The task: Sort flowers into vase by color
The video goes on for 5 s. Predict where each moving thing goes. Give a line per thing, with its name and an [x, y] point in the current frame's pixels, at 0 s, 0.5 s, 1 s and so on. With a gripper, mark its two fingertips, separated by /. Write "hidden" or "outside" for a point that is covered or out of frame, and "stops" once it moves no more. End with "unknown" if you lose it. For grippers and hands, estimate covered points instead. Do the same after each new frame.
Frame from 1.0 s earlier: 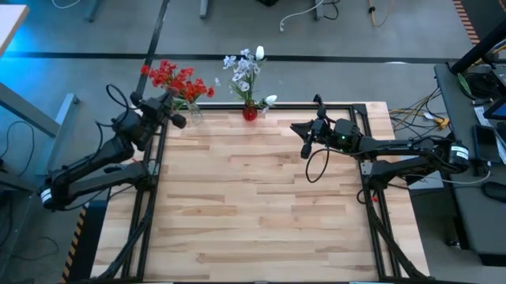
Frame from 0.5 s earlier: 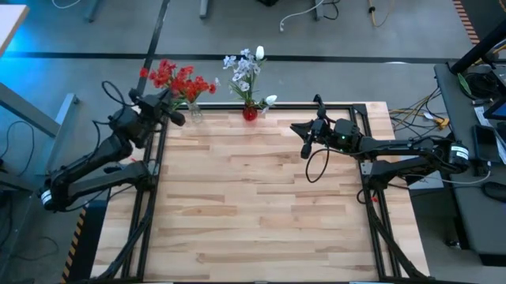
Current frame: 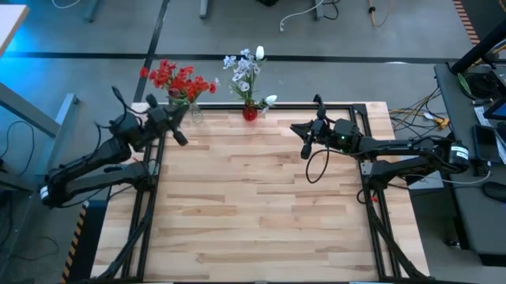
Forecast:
robot's left gripper: [188, 104]/[188, 104] [210, 131]/[210, 131] [214, 142]/[214, 142] [209, 145]/[209, 145] [200, 146]/[200, 146] [197, 146]/[197, 146] [198, 147]/[198, 147] [201, 150]/[201, 150] stops
robot's right gripper: [290, 127]/[290, 126] [288, 132]/[288, 131] [293, 144]/[293, 143] [308, 146]/[308, 145] [316, 147]/[316, 147] stops

